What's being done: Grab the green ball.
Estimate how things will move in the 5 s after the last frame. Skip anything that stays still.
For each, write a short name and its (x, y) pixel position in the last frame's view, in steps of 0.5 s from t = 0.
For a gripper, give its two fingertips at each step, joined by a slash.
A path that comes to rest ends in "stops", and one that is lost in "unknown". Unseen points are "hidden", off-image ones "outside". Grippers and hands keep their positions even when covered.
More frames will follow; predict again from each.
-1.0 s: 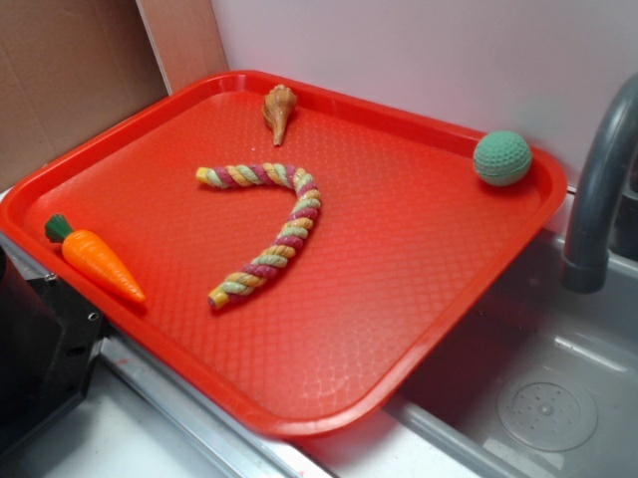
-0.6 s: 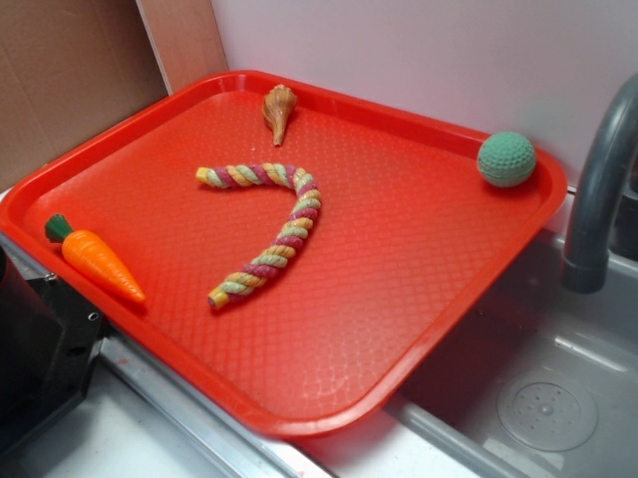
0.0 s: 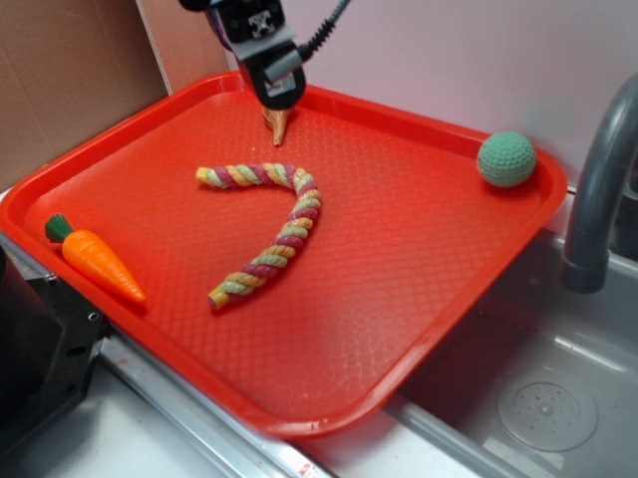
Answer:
green dimpled ball: (506, 159) (506, 159) (506, 159) (506, 159) (506, 159) (487, 168) (502, 164) (513, 162) (513, 162) hidden (521, 165)
robot's right gripper: (260, 50)/(296, 90) (262, 50)/(298, 89) (346, 91)/(397, 127) (420, 140)/(480, 165) (450, 158)/(504, 179) (447, 200)/(469, 210) (353, 91)/(369, 99) (385, 92)/(424, 106) (436, 131)/(498, 155) (468, 152)/(529, 179) (497, 155)/(550, 176)

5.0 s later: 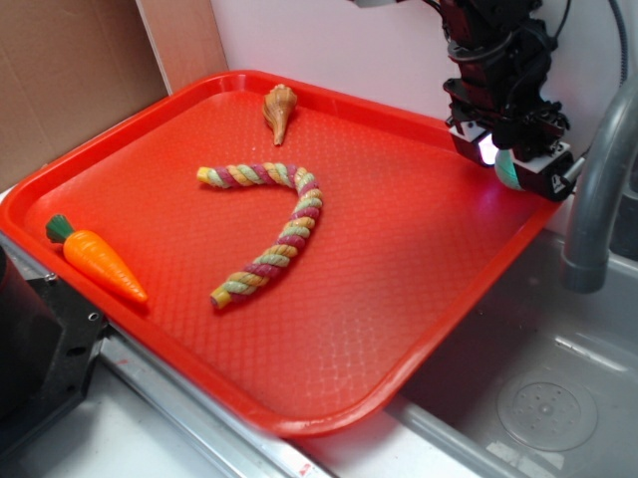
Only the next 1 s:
green dimpled ball: (521, 165) (427, 129) (254, 91)
robot's right gripper: (497, 155)/(550, 176) (447, 136)/(477, 151) (266, 93)/(291, 100)

